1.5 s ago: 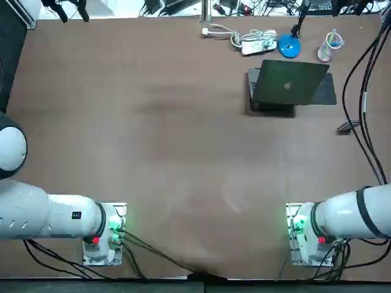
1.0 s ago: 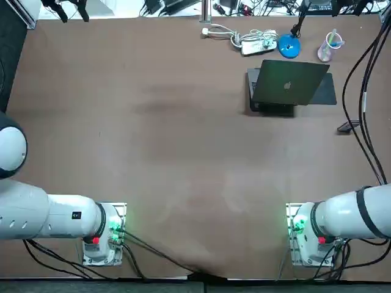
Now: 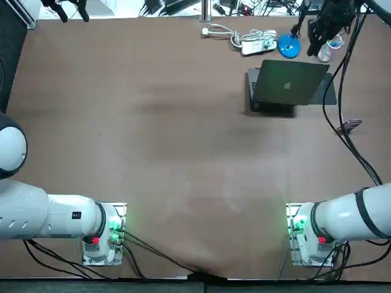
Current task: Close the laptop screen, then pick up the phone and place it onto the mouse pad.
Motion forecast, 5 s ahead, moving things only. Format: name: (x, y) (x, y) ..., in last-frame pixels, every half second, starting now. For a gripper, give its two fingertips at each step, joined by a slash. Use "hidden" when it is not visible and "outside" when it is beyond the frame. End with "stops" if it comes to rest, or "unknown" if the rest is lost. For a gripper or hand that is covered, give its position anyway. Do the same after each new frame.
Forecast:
grey Apple laptop: (288, 83) (287, 82) (287, 81) (286, 80) (284, 77) (282, 76) (278, 80) (276, 86) stops
right gripper: (309, 55)/(315, 55) (305, 58)/(310, 58) (301, 61)/(305, 61) (296, 63)/(300, 63) (291, 63)/(295, 63) (285, 69)/(289, 70) (281, 78)/(285, 79) (281, 80)/(285, 81) (291, 71)/(297, 72) (314, 59)/(326, 63) (340, 62)/(356, 72)

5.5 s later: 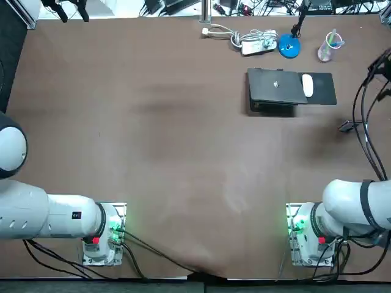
small glossy phone: (349, 126) (349, 126) (349, 126) (349, 126) (349, 126) (349, 126) (349, 125) (354, 110) (345, 85) (332, 74) (327, 76)
right gripper: (364, 84)/(378, 100) (366, 104)/(377, 122) (363, 113)/(371, 132) (359, 114)/(366, 133) (356, 115)/(361, 133) (352, 118)/(356, 133) (350, 119)/(353, 129) (354, 104)/(357, 113) (347, 79)/(349, 88) (333, 70)/(335, 79) (329, 72)/(330, 80)

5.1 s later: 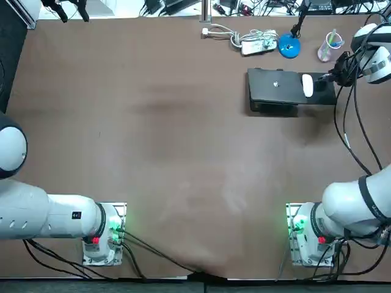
small glossy phone: (326, 76) (324, 77) (323, 77) (322, 76) (321, 76) (322, 77) (323, 79) (323, 84) stops
right gripper: (329, 72)/(329, 81) (327, 73)/(328, 81) (326, 72)/(327, 81) (325, 71)/(325, 80) (324, 71)/(325, 80) (324, 70)/(325, 81) (324, 68)/(327, 85) (329, 60)/(331, 80) (336, 59)/(339, 80) (349, 48)/(360, 67) (352, 28)/(371, 39)

